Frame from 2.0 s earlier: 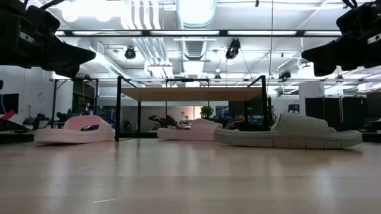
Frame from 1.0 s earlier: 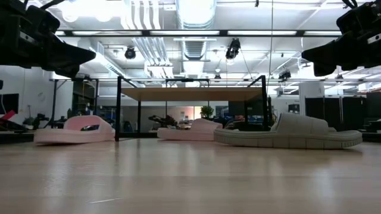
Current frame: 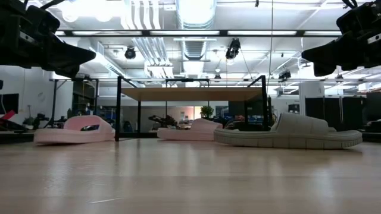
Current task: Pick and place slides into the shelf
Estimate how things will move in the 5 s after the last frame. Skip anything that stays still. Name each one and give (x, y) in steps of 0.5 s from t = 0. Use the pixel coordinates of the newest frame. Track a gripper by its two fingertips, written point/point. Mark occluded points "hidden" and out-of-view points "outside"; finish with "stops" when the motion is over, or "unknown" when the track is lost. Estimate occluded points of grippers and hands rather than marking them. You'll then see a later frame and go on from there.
robot's left gripper: (93, 63)/(93, 63) (93, 63)/(93, 63) (93, 63)/(93, 63) (93, 63)/(93, 63) (93, 63)/(93, 63) (93, 63)/(93, 63) (93, 63)/(93, 63) (94, 63)/(94, 63) (96, 35)/(96, 35) (105, 45)/(104, 42) (104, 39)/(103, 35)
robot's right gripper: (302, 56)/(302, 56) (302, 56)/(302, 56) (302, 56)/(302, 56) (302, 56)/(302, 56) (302, 56)/(302, 56) (302, 56)/(302, 56) (302, 56)/(302, 56) (302, 52)/(302, 52) (294, 29)/(294, 30) (280, 37)/(281, 36) (279, 48)/(278, 47)

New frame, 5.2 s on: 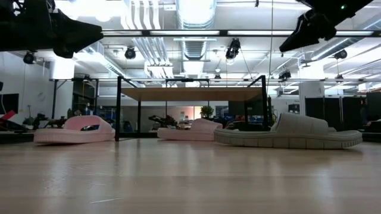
grey-green slide sandal: (301, 129) (301, 129) (301, 129) (301, 129) (301, 129) (301, 129) (301, 129) (301, 129) (300, 128) (300, 128) (300, 118)
robot's right gripper: (281, 54)/(280, 51) (288, 72)/(286, 68) (287, 83)/(285, 77) (290, 92)/(290, 86) (296, 102)/(293, 95) (303, 113)/(298, 107) (308, 125)/(303, 119) (297, 125)/(294, 118) (294, 124)/(291, 118) (293, 122)/(292, 121) (294, 119)/(294, 119)

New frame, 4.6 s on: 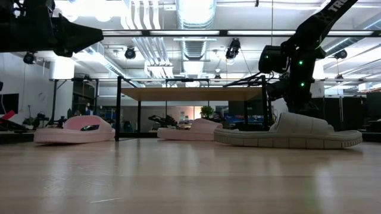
grey-green slide sandal: (300, 127) (300, 116) (300, 105) (300, 92) (296, 80) (284, 56) (266, 32) (239, 36) (225, 39) (219, 40) (215, 42)
robot's right gripper: (293, 121)/(293, 121) (295, 116)/(295, 116) (294, 101)/(294, 100) (293, 85)/(293, 85) (290, 74)/(290, 74) (281, 51)/(281, 51) (265, 34)/(265, 34) (238, 37)/(238, 37) (219, 40)/(219, 40) (220, 39)/(221, 39) (216, 43)/(216, 42)

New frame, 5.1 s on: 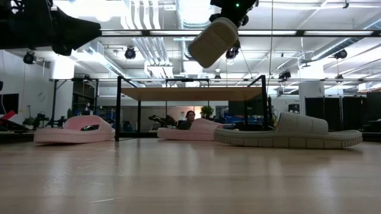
grey-green slide sandal: (214, 42) (205, 43) (200, 44) (198, 38) (199, 32) (202, 29) (204, 29) (204, 29) (193, 29) (182, 20) (176, 11)
robot's left gripper: (103, 36)/(102, 32) (101, 34)/(100, 29) (99, 19)/(100, 17) (120, 18)/(125, 22) (146, 20)/(152, 31) (160, 30)/(165, 42) (168, 38)/(171, 48) (170, 42)/(170, 43) (160, 42)/(160, 43) (149, 36)/(149, 37) (151, 29)/(152, 30)
robot's right gripper: (215, 41)/(215, 41) (202, 42)/(202, 42) (203, 41)/(203, 41) (196, 38)/(196, 38) (193, 31)/(193, 31) (194, 31)/(194, 31) (195, 31)/(195, 31) (194, 28)/(194, 28) (208, 21)/(208, 20) outside outside

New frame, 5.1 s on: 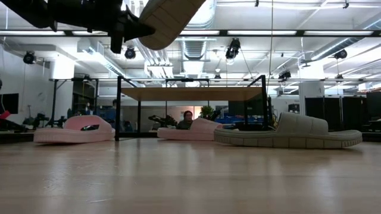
grey-green slide sandal: (176, 10) (169, 0) (175, 1) (176, 1) (184, 6) (197, 25) (183, 30) (188, 53) (183, 56) (181, 52) (181, 52)
robot's left gripper: (152, 28)/(152, 29) (155, 16)/(155, 17) (161, 17)/(161, 18) (160, 15)/(161, 17) (154, 24)/(157, 28) (156, 22)/(161, 29) (162, 23)/(167, 30) (156, 30)/(163, 37) (160, 37)/(167, 43) (168, 44)/(174, 51) (171, 46)/(172, 47)
robot's right gripper: outside outside outside outside outside (199, 15)/(199, 14) (188, 24)/(188, 22) (187, 53)/(187, 51) (184, 53)/(183, 51) (183, 50)/(182, 47) (182, 48)/(181, 46)

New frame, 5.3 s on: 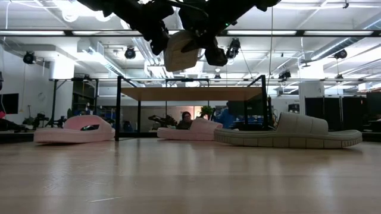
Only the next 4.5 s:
grey-green slide sandal: (182, 51) (174, 53) (163, 66) (154, 78) (154, 82) stops
robot's left gripper: (172, 47)/(172, 47) (165, 45)/(165, 45) (160, 49)/(160, 49) (155, 68)/(155, 68) (154, 73)/(154, 73) (151, 75)/(149, 80) (152, 64)/(151, 71) (144, 26)/(147, 27) (125, 6)/(130, 3) (123, 13)/(127, 10)
robot's right gripper: (182, 48)/(181, 46) (196, 45)/(194, 35) (215, 20)/(216, 12) (221, 20)/(222, 14) (221, 21)/(222, 14) (221, 21)/(222, 14) (216, 21)/(217, 15) (189, 29)/(188, 25) (163, 59)/(161, 50) (153, 81)/(152, 70)

